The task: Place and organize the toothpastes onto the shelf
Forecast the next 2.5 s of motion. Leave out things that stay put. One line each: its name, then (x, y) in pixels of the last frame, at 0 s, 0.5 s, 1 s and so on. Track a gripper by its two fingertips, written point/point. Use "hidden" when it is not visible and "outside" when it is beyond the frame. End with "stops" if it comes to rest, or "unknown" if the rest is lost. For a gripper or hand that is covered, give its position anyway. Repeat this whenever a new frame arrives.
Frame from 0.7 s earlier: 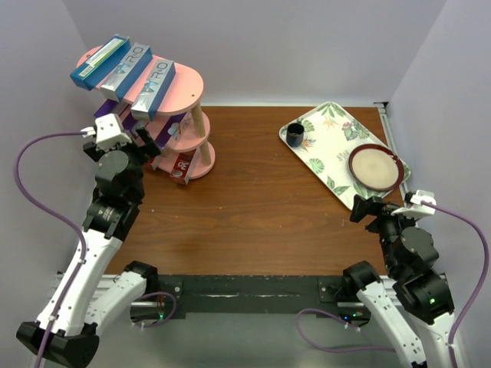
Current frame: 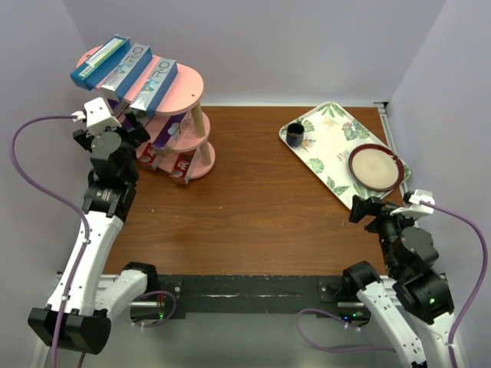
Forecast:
robot's left gripper: (101, 131)/(132, 118) (100, 124)/(131, 110) (93, 146)/(127, 136) (100, 176)/(136, 174) (95, 193)/(130, 189) (95, 193)/(129, 188)

